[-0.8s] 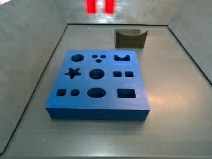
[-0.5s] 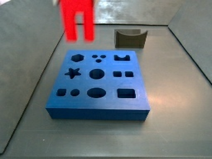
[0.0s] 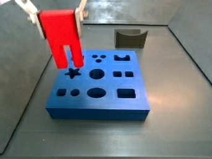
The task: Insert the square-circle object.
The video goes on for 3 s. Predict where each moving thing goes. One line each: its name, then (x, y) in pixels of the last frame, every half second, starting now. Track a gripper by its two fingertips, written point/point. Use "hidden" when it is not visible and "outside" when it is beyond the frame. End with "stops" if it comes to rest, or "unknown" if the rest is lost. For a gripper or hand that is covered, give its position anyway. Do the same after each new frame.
red square-circle peg: (62, 35) (62, 53) (62, 66) (61, 70) (61, 73) (62, 75) (63, 78)
robot gripper: (44, 39)/(80, 37) (46, 56)/(79, 55) (46, 68)/(77, 68) (45, 72)/(75, 73) (46, 75)/(76, 76) (48, 77)/(77, 79) (50, 80)/(78, 82)

